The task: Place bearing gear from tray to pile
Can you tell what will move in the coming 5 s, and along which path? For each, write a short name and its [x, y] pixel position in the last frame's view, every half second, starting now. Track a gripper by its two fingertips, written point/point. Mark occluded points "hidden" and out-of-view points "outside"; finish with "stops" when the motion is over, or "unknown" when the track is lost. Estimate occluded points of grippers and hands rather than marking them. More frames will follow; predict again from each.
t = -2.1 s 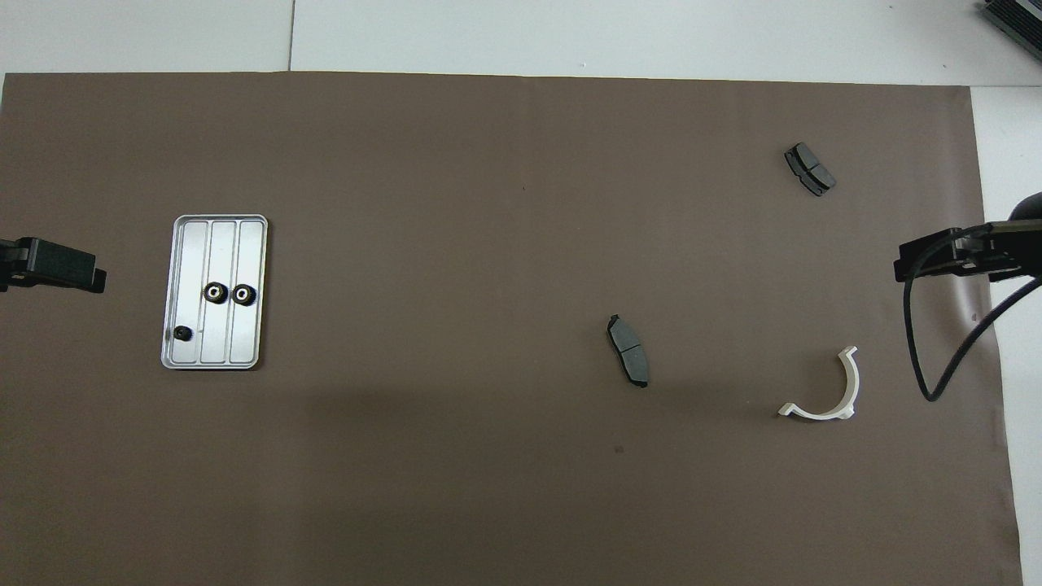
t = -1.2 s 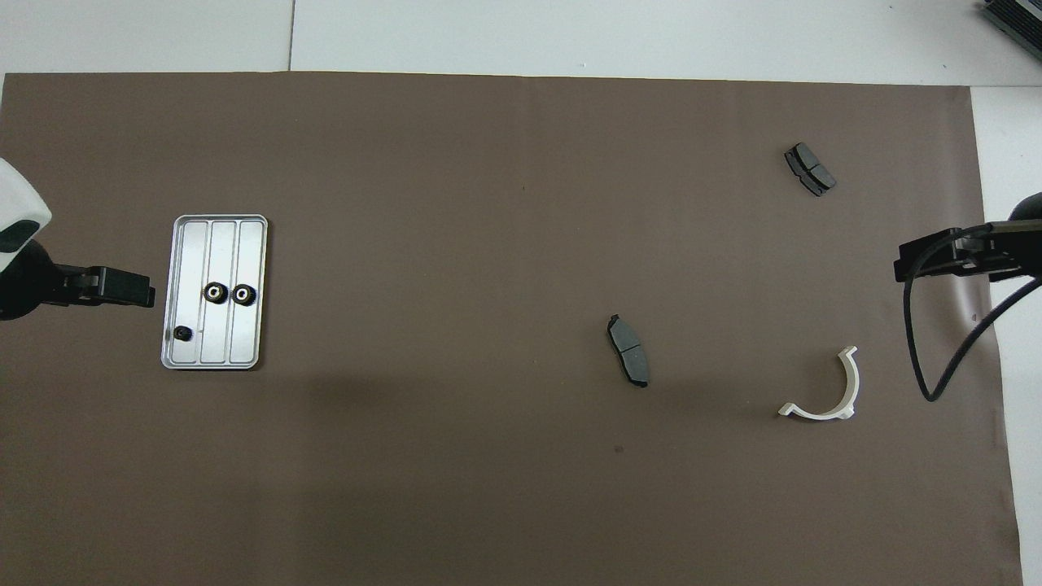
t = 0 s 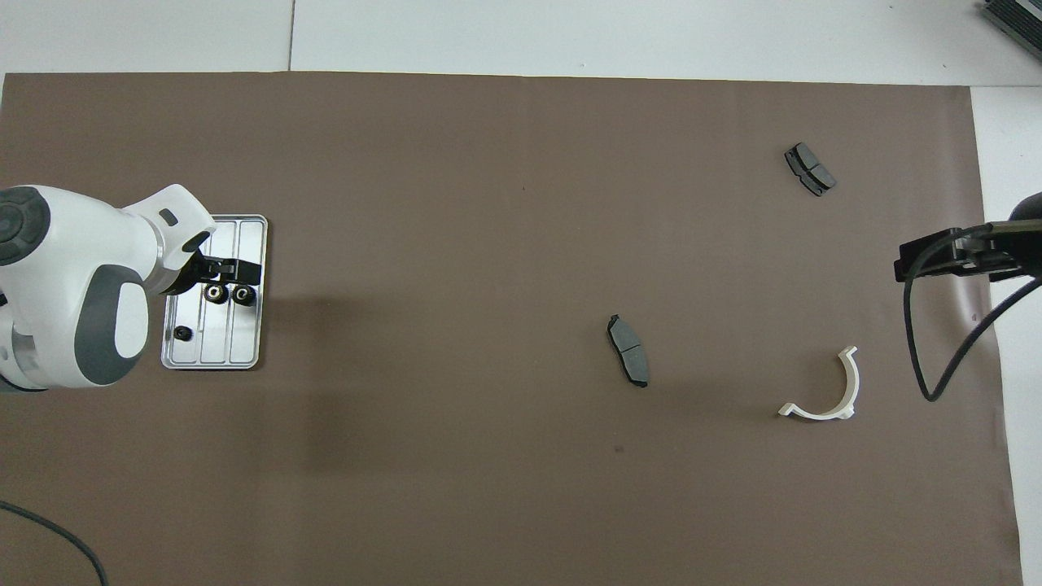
black bearing gear: [244, 295] [244, 295] [244, 295] [244, 295] [244, 295] [244, 295] [244, 295] [244, 295] [335, 273] [386, 260] hidden
robot's left gripper: [247, 273]/[186, 271] [261, 279]/[205, 276] [259, 273]/[211, 285] [256, 273]/[224, 296] [255, 279]/[231, 302] [249, 280]/[231, 302] [248, 280]/[231, 303] [247, 282]/[234, 299] [292, 233]/[278, 249] [459, 287]/[439, 297] [508, 316]/[486, 317]
robot's right gripper: [992, 269]/[903, 270] [992, 269]/[903, 270] [992, 269]/[903, 270] [992, 269]/[903, 270] [992, 269]/[903, 270] [992, 269]/[903, 270] [992, 269]/[903, 270] [992, 269]/[903, 270] [992, 269]/[903, 270] [993, 266]/[904, 266] [976, 248]/[890, 248]

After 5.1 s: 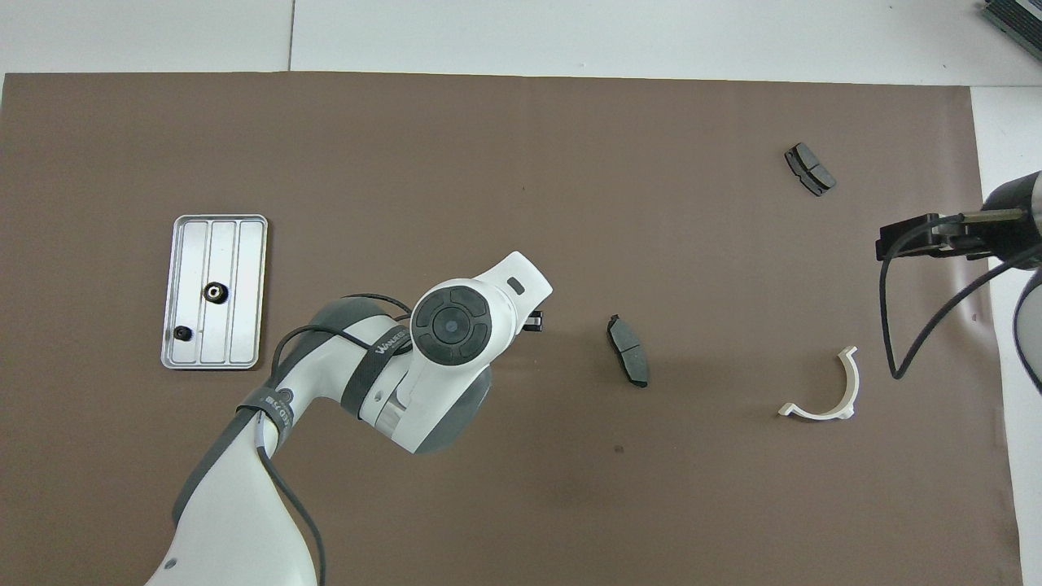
black bearing gear: [215, 293] [215, 293] hidden [215, 293] [215, 293] [215, 293] [215, 293] [215, 293] [215, 293] [216, 281] [297, 272]
robot's left gripper: [509, 313]/[487, 313] [541, 301]/[497, 297] [412, 235]/[351, 246] [274, 246]/[212, 255] [232, 276]/[172, 283] [232, 285]/[175, 293] [235, 293]/[191, 300] [230, 292]/[200, 296] [225, 291]/[204, 294] [224, 286]/[204, 289] [272, 255]/[251, 260]
robot's right gripper: [969, 248]/[884, 249] [815, 233]/[742, 233] [652, 258]/[589, 254] [565, 294]/[505, 293] [548, 300]/[492, 303] [544, 299]/[493, 302] [542, 303]/[498, 306] [541, 307]/[498, 310] [526, 308]/[505, 310] [554, 291]/[532, 292] [736, 231]/[712, 234]

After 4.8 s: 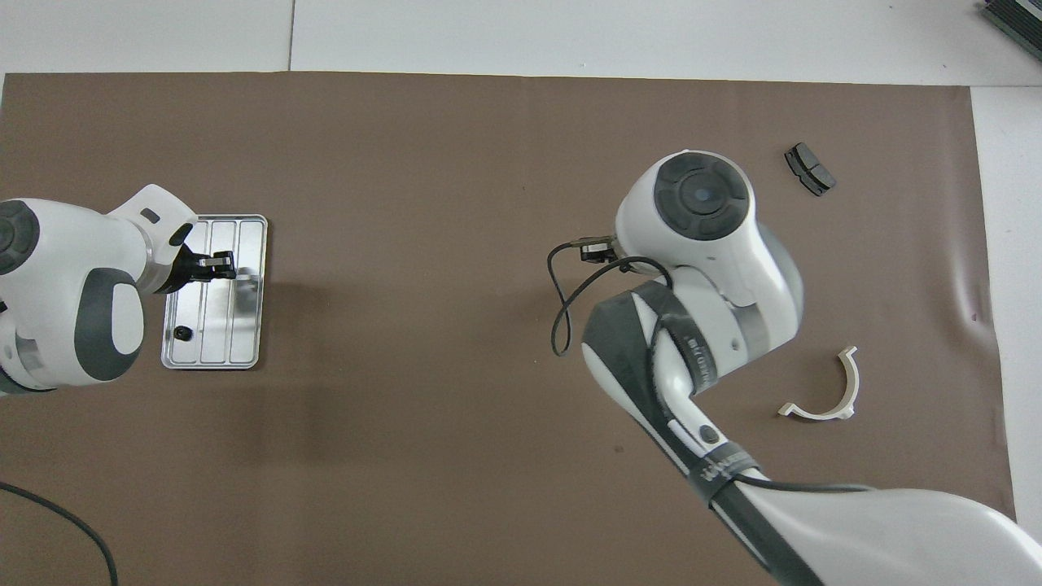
black bearing gear: [218, 267] [384, 278] [485, 313] hidden hidden [513, 298] [513, 298] hidden hidden hidden hidden
robot's left gripper: [226, 267]/[204, 270] [378, 273]/[357, 280] [498, 319]/[477, 326] [519, 293]/[498, 300] [531, 282]/[476, 300] [366, 202]/[313, 238] [261, 246]/[204, 270] [218, 287]/[165, 301] [199, 308]/[153, 319] [204, 326]/[163, 336] [203, 327]/[165, 336]
robot's right gripper: [642, 251]/[619, 252] [803, 232]/[781, 236] [833, 236]/[812, 239] [821, 252]/[798, 254] [837, 231]/[780, 237] [741, 233]/[681, 237] [624, 258]/[563, 260] [548, 283]/[491, 287] [547, 288]/[493, 293] [540, 295]/[497, 299] [528, 295]/[507, 297]

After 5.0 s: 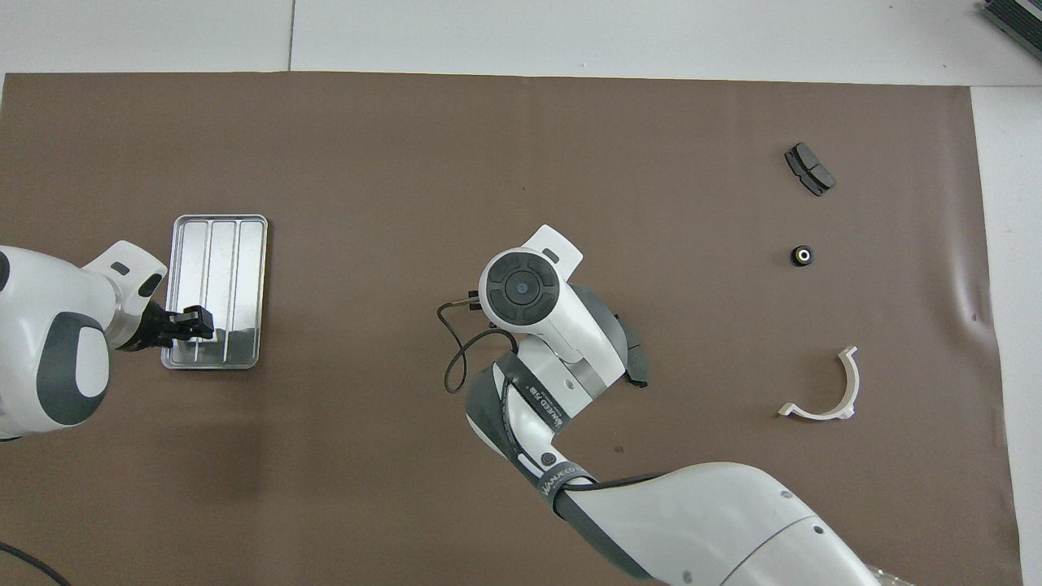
small black bearing gear: [182, 334] [182, 334] [182, 334] [182, 334] hidden hidden hidden hidden hidden [505, 300] [505, 300]
robot's left gripper: [203, 328]/[165, 337] [202, 325]/[166, 334] [196, 328]/[168, 335] [192, 328]/[176, 332] [201, 322]/[186, 325] [312, 294]/[296, 300] [452, 333]/[438, 340] [507, 310]/[494, 316] [538, 283]/[501, 301] [467, 226]/[414, 264] [251, 203]/[188, 239]
robot's right gripper: [528, 295]/[507, 297] [558, 270]/[536, 271] [723, 243]/[700, 245] [763, 277]/[742, 280] [756, 288]/[736, 290] [763, 292]/[723, 294] [793, 255]/[734, 258] [823, 231]/[757, 234] [768, 241]/[701, 244] [680, 257]/[616, 255] [564, 286]/[505, 285]

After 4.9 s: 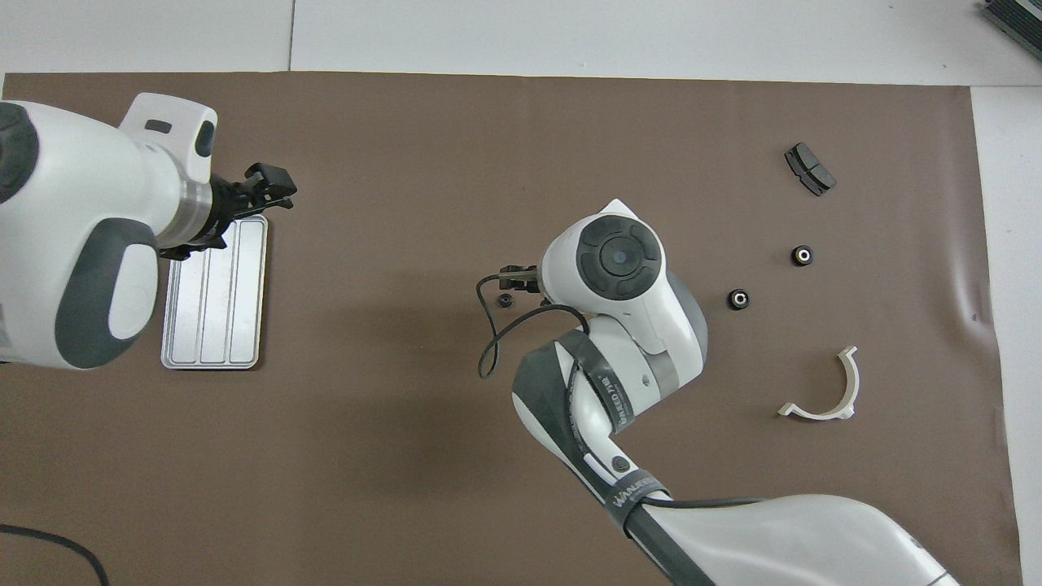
small black bearing gear: [505, 300] hidden hidden hidden hidden hidden hidden hidden hidden [744, 223] [744, 223]
robot's left gripper: [286, 196]/[226, 235] [136, 244]/[59, 269] [70, 276]/outside [111, 258]/[13, 269] [131, 262]/[37, 271] [130, 262]/[36, 272] [126, 262]/[32, 272] stops
robot's right gripper: [586, 281]/[526, 279] [538, 290]/[482, 291] [532, 295]/[488, 297] [521, 295]/[501, 295] [516, 293]/[502, 294] [599, 240]/[583, 239] [750, 206]/[734, 206] [760, 210]/[746, 210] [757, 216]/[740, 216] [812, 196]/[752, 196] [891, 216]/[820, 212]

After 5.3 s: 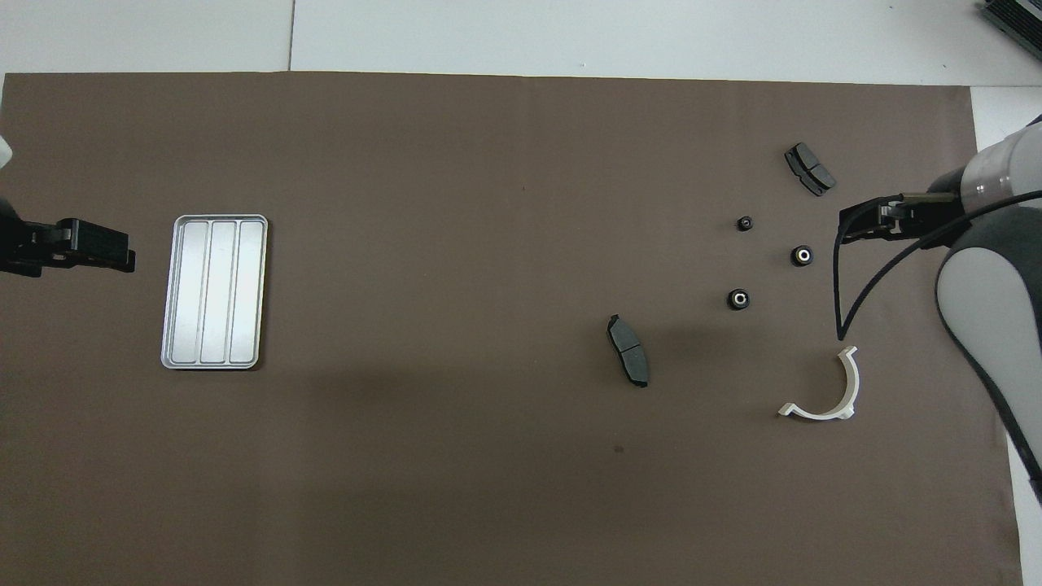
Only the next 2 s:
robot's right gripper: [925, 239]/[848, 235] [975, 282]/[887, 281] [985, 282]/[895, 283] stops

